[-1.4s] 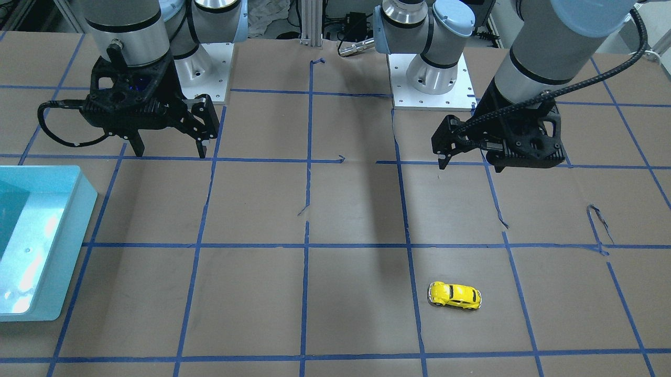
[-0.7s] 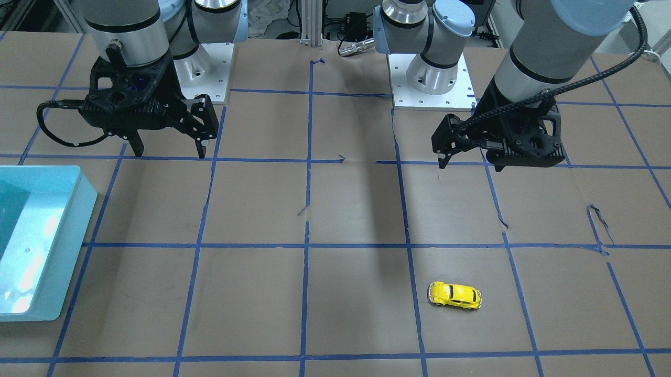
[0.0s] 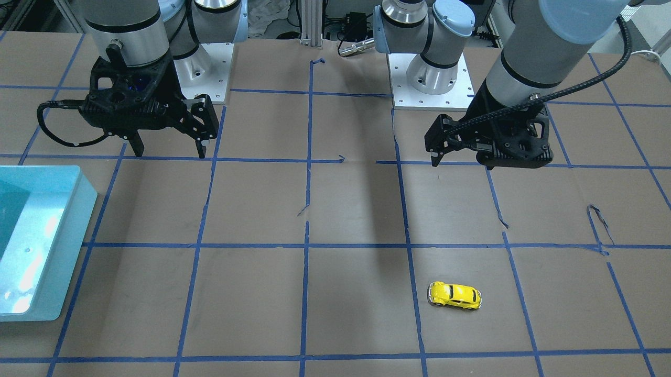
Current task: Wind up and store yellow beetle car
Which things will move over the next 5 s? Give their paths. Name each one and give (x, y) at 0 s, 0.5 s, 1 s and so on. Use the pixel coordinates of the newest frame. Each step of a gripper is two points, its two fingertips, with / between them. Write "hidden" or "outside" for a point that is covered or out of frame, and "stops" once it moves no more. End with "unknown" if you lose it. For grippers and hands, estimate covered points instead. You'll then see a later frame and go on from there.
robot's left gripper: (484, 165)/(435, 162) (482, 164)/(432, 161) (487, 169)/(437, 166) (493, 169)/(443, 167) (493, 175)/(443, 173) (489, 177)/(439, 175) (491, 188)/(441, 187) (486, 198)/(445, 212) (478, 214)/(450, 240) (482, 234)/(468, 269) (472, 260)/(469, 300)

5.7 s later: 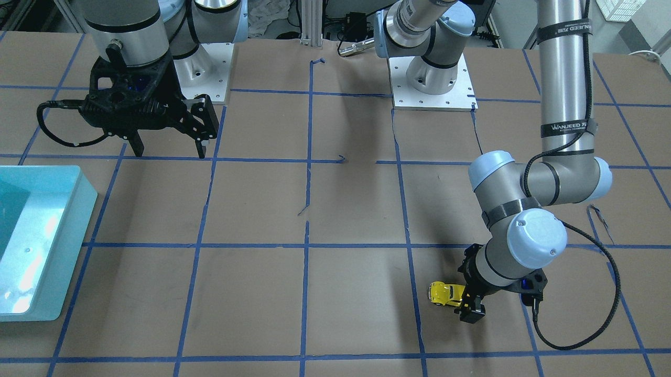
robot's left gripper: (460, 273)/(458, 311) (458, 275)/(457, 312) (460, 291)/(460, 310) (465, 294)/(467, 313) (454, 293)/(459, 312) (450, 291)/(454, 310) (450, 290)/(454, 309) (455, 290)/(459, 309) (459, 291)/(463, 310) (464, 291)/(467, 310) (470, 291)/(474, 310)

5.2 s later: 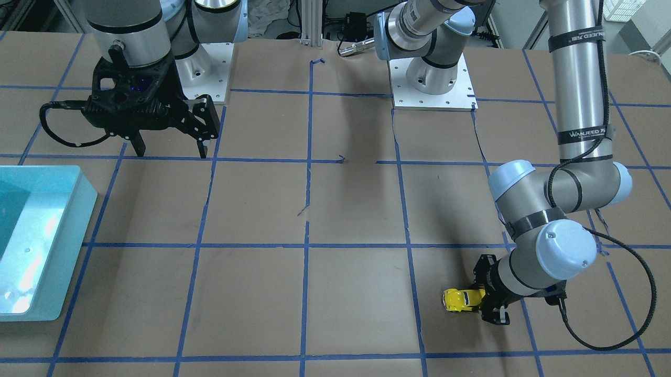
yellow beetle toy car: (468, 299) (473, 299) (479, 298) (475, 296) (436, 296) (381, 295) (296, 293) (211, 291) (181, 290) stops
robot's left gripper: (471, 291)/(475, 309) (478, 290)/(482, 309) (481, 289)/(485, 307) (490, 288)/(494, 307) (497, 281)/(505, 317) (509, 263)/(500, 300) (520, 227)/(482, 246) (479, 185)/(434, 195) (468, 174)/(420, 173) (479, 162)/(430, 159) (487, 160)/(438, 158)
robot's right gripper: (203, 155)/(146, 154) (202, 155)/(146, 154) (202, 155)/(145, 154) (202, 155)/(146, 154) (202, 155)/(146, 154) (202, 155)/(146, 154) (202, 155)/(145, 154) (202, 155)/(146, 154) (201, 156)/(145, 155) (202, 162)/(145, 167) (209, 193)/(160, 214)

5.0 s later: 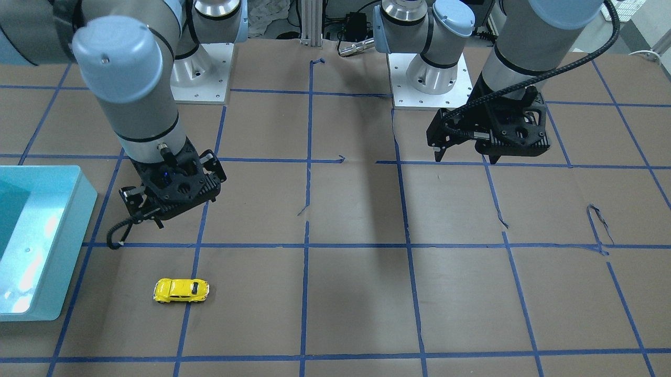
yellow beetle toy car: (181, 290) (181, 290) (181, 290) (181, 290) (181, 290) (181, 290) (181, 290) (149, 279) (118, 268) (72, 254) (7, 240)
robot's right gripper: (210, 196)/(161, 218) (216, 233)/(179, 264) (210, 250)/(190, 290) (194, 267)/(192, 308) (176, 270)/(175, 310) (176, 267)/(172, 305) (181, 267)/(175, 303) (181, 275)/(178, 295) (163, 271)/(159, 292) (72, 244)/(62, 266) outside

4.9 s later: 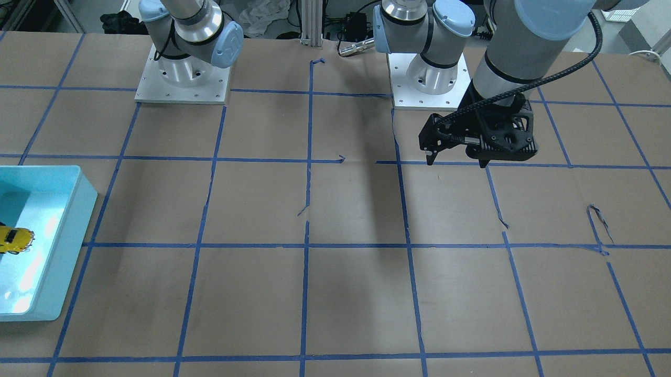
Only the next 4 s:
yellow beetle toy car: (7, 239) (7, 246) (10, 251) (15, 256) stops
robot's right gripper: (2, 230)/outside outside (6, 242)/(0, 261) (1, 231)/outside outside outside (47, 134)/outside (127, 118)/(72, 148) (191, 125)/(134, 143)

